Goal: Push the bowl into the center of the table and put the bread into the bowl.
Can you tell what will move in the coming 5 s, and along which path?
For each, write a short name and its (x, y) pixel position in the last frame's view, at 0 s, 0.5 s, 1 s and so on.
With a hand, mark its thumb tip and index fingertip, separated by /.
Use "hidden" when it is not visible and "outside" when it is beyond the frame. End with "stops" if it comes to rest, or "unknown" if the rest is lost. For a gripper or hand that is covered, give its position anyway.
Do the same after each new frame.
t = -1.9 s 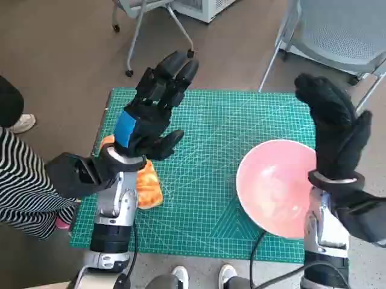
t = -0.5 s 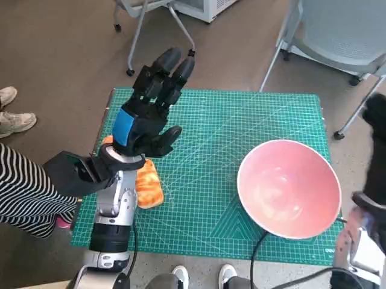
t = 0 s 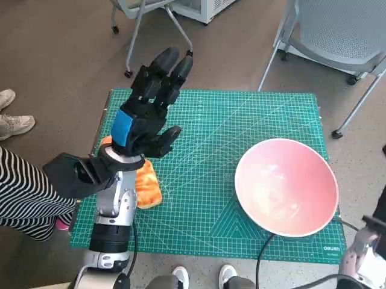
pink bowl: (288, 188) (288, 188) (283, 185) (271, 177) (253, 164) (236, 153) (225, 147) stops
hand on the left: (179, 128)/(190, 58) (181, 131)/(190, 60) (181, 133)/(191, 63) (179, 133)/(188, 64) (175, 132)/(184, 63) (173, 134)/(182, 65) (172, 135)/(180, 67) (171, 137)/(179, 70) (173, 136)/(180, 68) (180, 136)/(190, 63) (181, 141)/(196, 62)
hand on the right: (385, 178)/(385, 144) (385, 175)/(376, 152) (377, 171)/(355, 148) (363, 156)/(335, 135) (346, 134)/(317, 116) (323, 114)/(294, 102) (308, 101)/(278, 92) (311, 93)/(280, 83) (322, 93)/(279, 74) (322, 99)/(269, 74) (318, 100)/(264, 75)

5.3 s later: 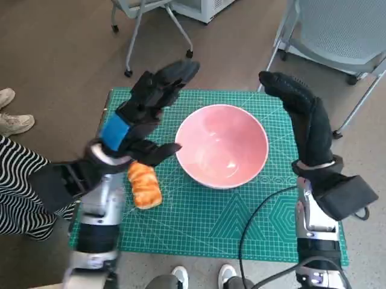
long ridged bread roll: (146, 184) (146, 184) (146, 184) (146, 184) (146, 184) (147, 184) (148, 185) (145, 157) (183, 127) (230, 126) (235, 134)
hand on the left: (180, 146)/(197, 64) (136, 166)/(175, 107) (111, 181)/(164, 140) (111, 189)/(166, 160) (123, 195)/(174, 172) (131, 194)/(172, 179) (134, 191)/(165, 184) (131, 167)/(166, 153) (161, 132)/(207, 119) (211, 134)/(253, 122) (216, 140)/(258, 127)
hand on the right: (317, 99)/(263, 75) (320, 102)/(265, 77) (322, 103)/(267, 78) (322, 103)/(267, 79) (322, 105)/(268, 79) (324, 106)/(269, 80) (326, 107)/(271, 81) (330, 105)/(273, 79) (333, 107)/(274, 81) (339, 109)/(278, 81) (345, 114)/(283, 85)

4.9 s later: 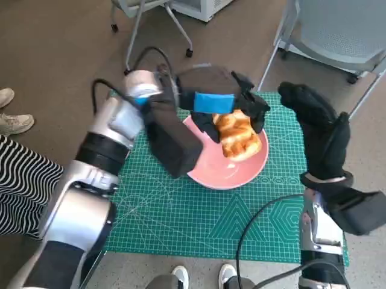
long ridged bread roll: (236, 132) (230, 138) (224, 144) (218, 148) (223, 146) stops
hand on the left: (218, 141)/(258, 131) (207, 135)/(257, 111) (185, 127)/(243, 90) (125, 115)/(178, 65) (87, 123)/(132, 70) (86, 138)/(130, 89) (93, 154)/(133, 110) (101, 161)/(137, 122) (106, 165)/(139, 134) (105, 167)/(135, 147) (106, 164)/(133, 150)
hand on the right: (344, 114)/(283, 85) (347, 115)/(286, 86) (348, 117)/(288, 86) (346, 116)/(286, 87) (344, 113)/(284, 86) (345, 111)/(283, 84) (345, 112)/(282, 85) (348, 114)/(286, 87) (350, 115)/(288, 88) stops

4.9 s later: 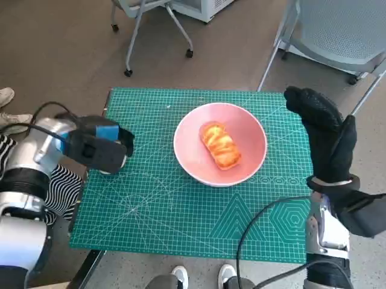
round bread bun: (111, 158) (127, 133) (143, 108) (171, 114) (198, 122) (197, 140) (207, 164) stops
hand on the left: (103, 169)/(130, 155) (119, 144)/(146, 133) (134, 119)/(162, 111) (162, 124)/(193, 116) (186, 130)/(223, 119) (197, 134)/(242, 112) (197, 125)/(247, 90) (206, 98)/(229, 27) (203, 105)/(217, 28) (193, 105)/(205, 36) (184, 105)/(195, 39)
hand on the right: (351, 117)/(289, 89) (350, 117)/(289, 89) (350, 117)/(288, 89) (356, 120)/(293, 90) (363, 123)/(299, 92) (367, 124)/(303, 90) (374, 120)/(309, 86) (385, 107)/(317, 72) (385, 81)/(310, 46) (379, 76)/(304, 44) (376, 74)/(302, 43)

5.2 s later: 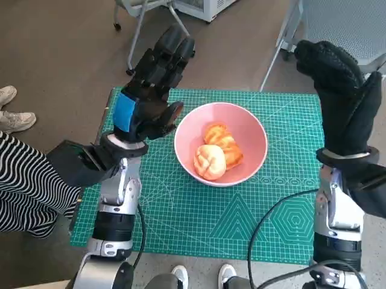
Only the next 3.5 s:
hand on the left: (181, 105)/(191, 40) (179, 109)/(191, 41) (179, 112)/(192, 41) (179, 113)/(194, 41) (179, 115)/(195, 41) (179, 116)/(197, 42) (181, 120)/(199, 42) (182, 124)/(201, 41)
hand on the right: (376, 74)/(302, 43) (374, 80)/(302, 49) (373, 82)/(302, 50) (371, 82)/(302, 49) (370, 81)/(301, 48) (369, 85)/(301, 52) (366, 93)/(302, 59) (362, 98)/(301, 64)

